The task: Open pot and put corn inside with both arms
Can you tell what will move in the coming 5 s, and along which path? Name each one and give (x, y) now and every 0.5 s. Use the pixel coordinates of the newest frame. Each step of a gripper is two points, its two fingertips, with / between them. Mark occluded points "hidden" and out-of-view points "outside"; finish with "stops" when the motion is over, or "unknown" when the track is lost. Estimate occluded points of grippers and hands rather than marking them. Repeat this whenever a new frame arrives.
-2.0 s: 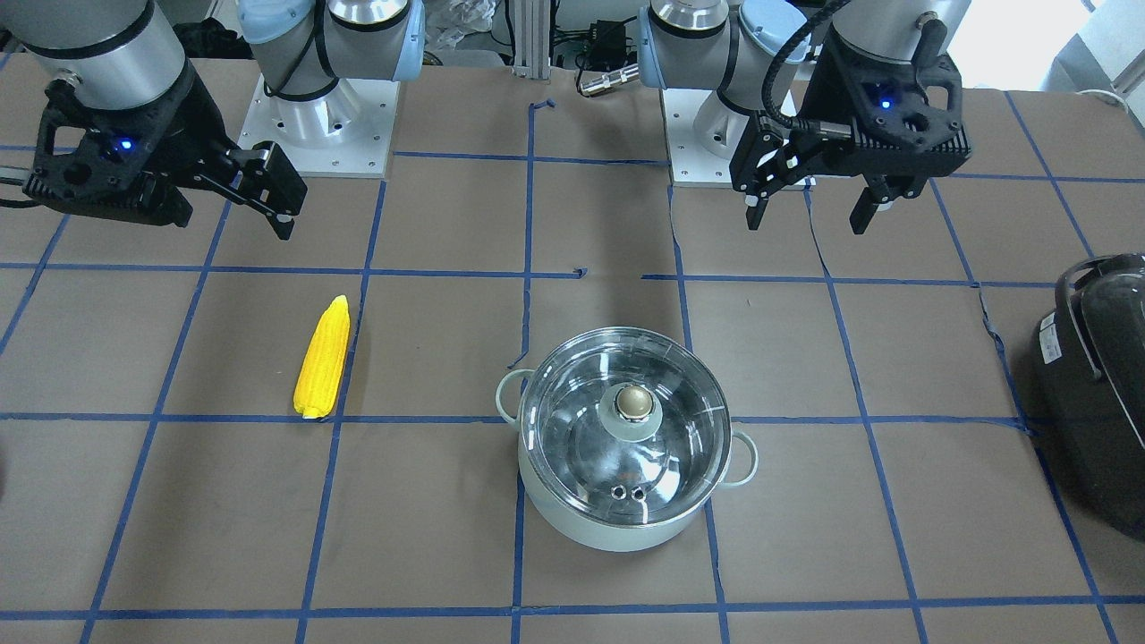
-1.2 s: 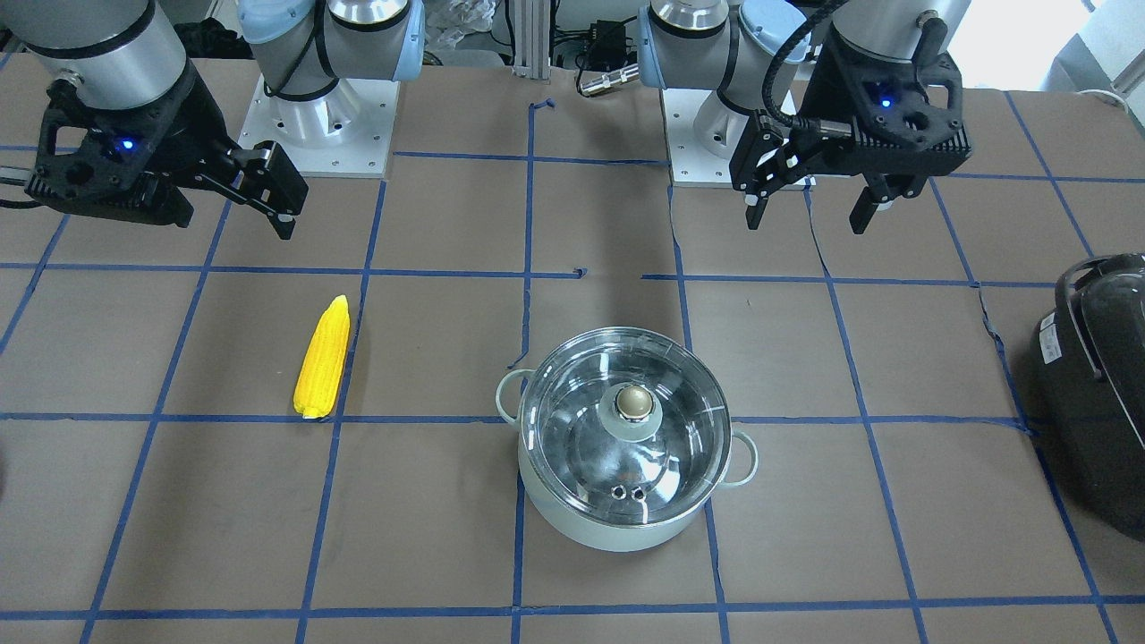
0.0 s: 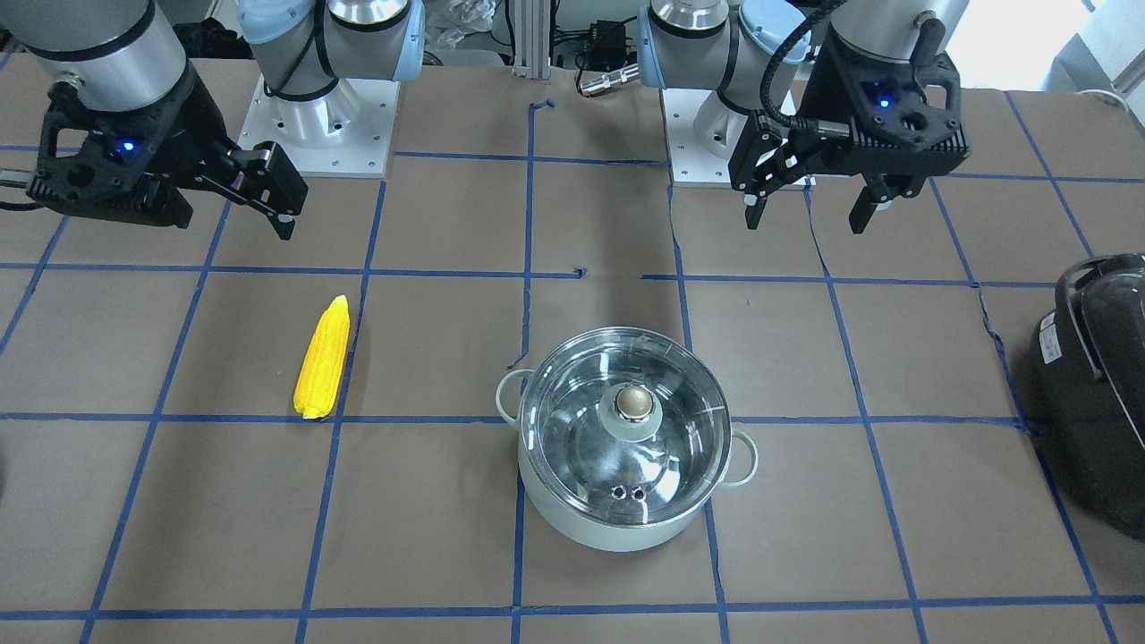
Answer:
robot's left gripper: (848, 229)/(753, 225) (849, 228)/(754, 224) (847, 231)/(753, 227) (845, 232)/(751, 228) (845, 233)/(751, 229) (846, 232)/(752, 228) (840, 237)/(746, 234) (782, 275)/(692, 275) (695, 357)/(612, 357) (679, 396)/(601, 396) (672, 408)/(596, 407)
robot's right gripper: (286, 232)/(192, 221) (286, 233)/(192, 222) (287, 232)/(192, 221) (287, 232)/(192, 220) (287, 232)/(192, 220) (287, 232)/(192, 220) (287, 232)/(192, 220) (284, 233)/(189, 222) (290, 254)/(197, 245) (324, 323)/(246, 315) (355, 353)/(287, 347)

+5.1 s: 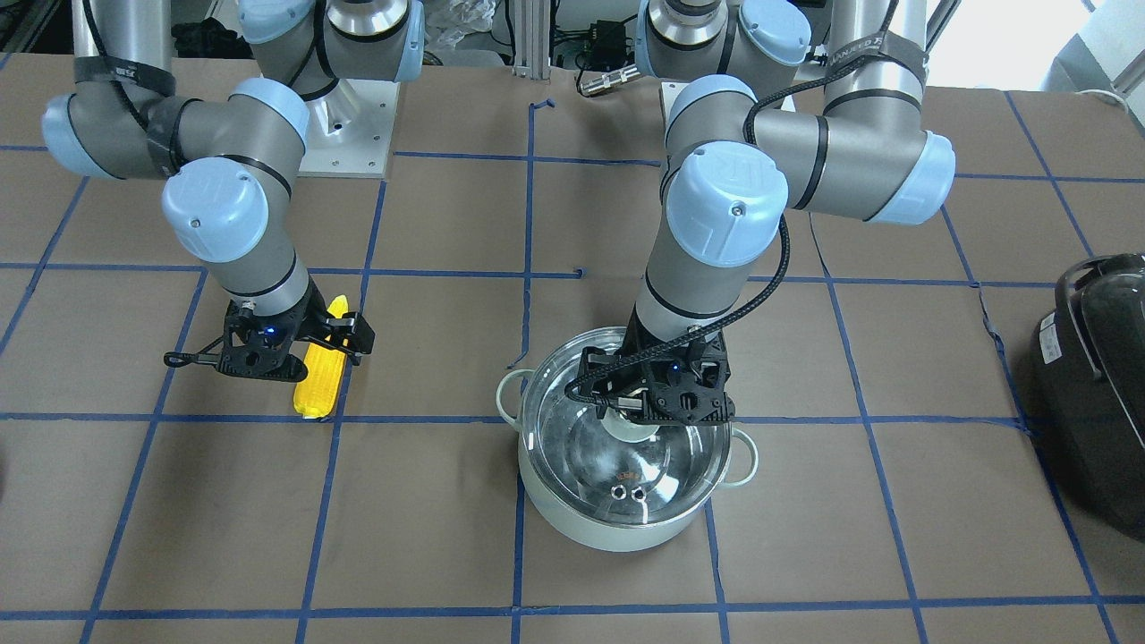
yellow corn cob: (322, 360) (322, 360) (322, 360) (314, 372) (393, 393) (496, 415) (600, 437) (615, 428) (611, 435) (607, 443) (607, 444)
glass pot lid: (626, 422) (657, 416) (687, 410) (830, 423) (876, 430) (880, 433) (883, 436) (884, 437) (880, 440) stops
robot's left gripper: (670, 410)/(596, 409) (654, 417)/(606, 416) (677, 399)/(633, 399) (867, 413)/(824, 416) (953, 426)/(915, 426) (920, 436)/(885, 436) (909, 436)/(876, 435) (909, 435)/(876, 435) (909, 435)/(876, 435) (926, 434)/(874, 435) (935, 397)/(862, 400)
robot's right gripper: (355, 358)/(288, 352) (348, 376)/(284, 368) (349, 378)/(291, 370) (332, 389)/(301, 385) (346, 412)/(310, 405) (509, 435)/(475, 428) (622, 456)/(591, 452) (633, 437)/(595, 433) (639, 419)/(557, 417) (478, 391)/(391, 376) (361, 306)/(275, 294)

